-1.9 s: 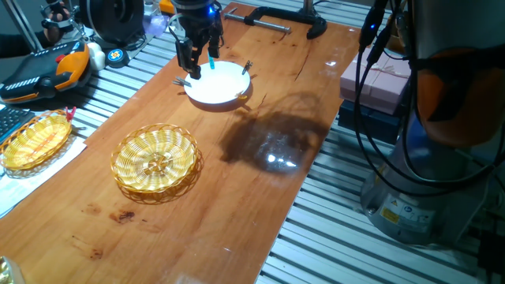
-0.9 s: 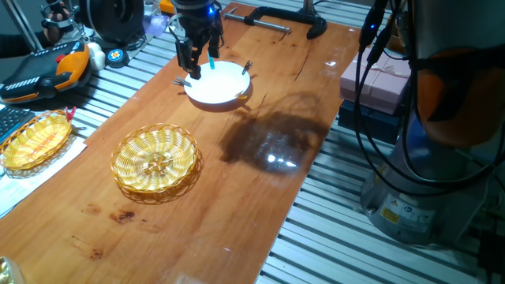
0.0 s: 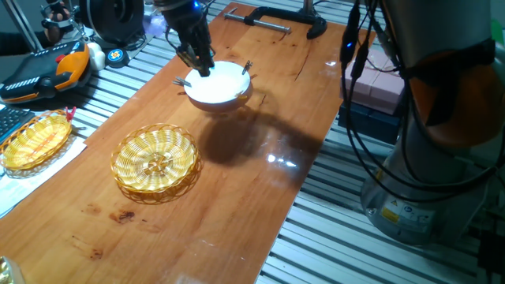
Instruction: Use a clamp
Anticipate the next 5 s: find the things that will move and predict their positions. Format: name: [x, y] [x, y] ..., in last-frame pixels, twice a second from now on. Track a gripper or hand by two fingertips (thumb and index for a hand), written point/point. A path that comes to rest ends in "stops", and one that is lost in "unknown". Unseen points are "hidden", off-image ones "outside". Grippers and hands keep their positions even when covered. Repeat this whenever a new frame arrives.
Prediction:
operator's hand: [60, 17]/[67, 12] [60, 17]/[67, 12] [54, 12]/[62, 8] [48, 8]/[57, 5] [42, 5]/[50, 2] [41, 9]/[49, 5] [49, 14]/[57, 9] [48, 12]/[56, 8] [39, 8]/[47, 5] [30, 5]/[37, 3] [29, 9]/[37, 5]
gripper: [206, 75]/[210, 67] [208, 71]/[208, 71] [208, 71]/[208, 71] [208, 71]/[208, 71] [208, 70]/[208, 70] [206, 72]/[206, 72] [217, 80]/[217, 80] [227, 80]/[227, 80] [227, 80]/[227, 80] [227, 80]/[227, 80] [223, 86]/[224, 81]

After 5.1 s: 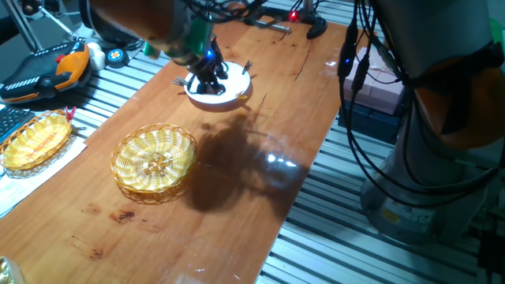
operator's hand: [29, 9]/[37, 6] [33, 14]/[41, 9] [40, 16]/[48, 11] [45, 18]/[53, 13] stops
gripper: [222, 88]/[223, 80] [223, 97]/[225, 82] [232, 99]/[234, 84] [238, 103]/[241, 88] [242, 103]/[244, 88] [242, 102]/[244, 88] [242, 102]/[244, 88] [243, 101]/[244, 89] [243, 100]/[244, 90] stops

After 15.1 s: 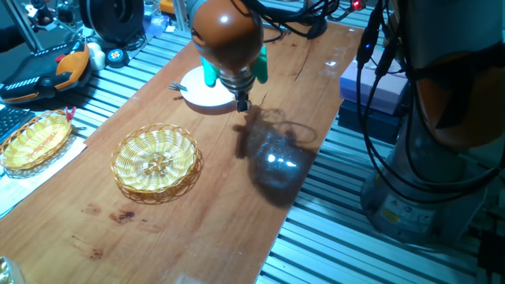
operator's hand: [45, 19]/[52, 14] [45, 18]/[52, 13] [45, 18]/[52, 13] [44, 17]/[51, 13] [43, 16]/[50, 12] [42, 15]/[49, 11] [41, 14]/[48, 9] [40, 14]/[48, 9] [37, 13]/[44, 9] [33, 13]/[40, 8] [30, 12]/[37, 7]
gripper: [243, 104]/[242, 91] [243, 103]/[242, 90] [243, 102]/[242, 90] [242, 100]/[242, 92] [242, 98]/[242, 95] [242, 96]/[242, 93] [242, 94]/[242, 92] [244, 97]/[244, 94] [240, 98]/[240, 95] [234, 97]/[235, 95] [228, 98]/[229, 96]

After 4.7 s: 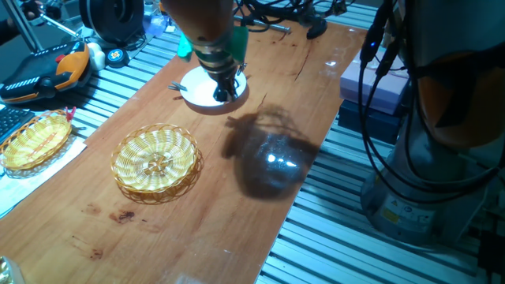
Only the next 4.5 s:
orange clothespin: [229, 99] [222, 100] [218, 97] [218, 96] [218, 95] [217, 96] [217, 97] [216, 98] [210, 102] [206, 106]
operator's hand: [32, 13]/[39, 8] [29, 11]/[36, 6] [26, 9]/[33, 5] [22, 6]/[29, 3] [18, 4]/[25, 1] [17, 3]/[24, 1] [17, 3]/[24, 1] [16, 3]/[23, 1] [13, 4]/[20, 1] [12, 6]/[19, 2]
gripper: [231, 97]/[231, 95] [225, 98]/[226, 96] [221, 94]/[222, 92] [220, 92]/[222, 89] [220, 92]/[222, 90] [220, 92]/[222, 90] [220, 92]/[222, 90] [219, 93]/[221, 91] [211, 98]/[213, 97] [205, 104]/[208, 102]

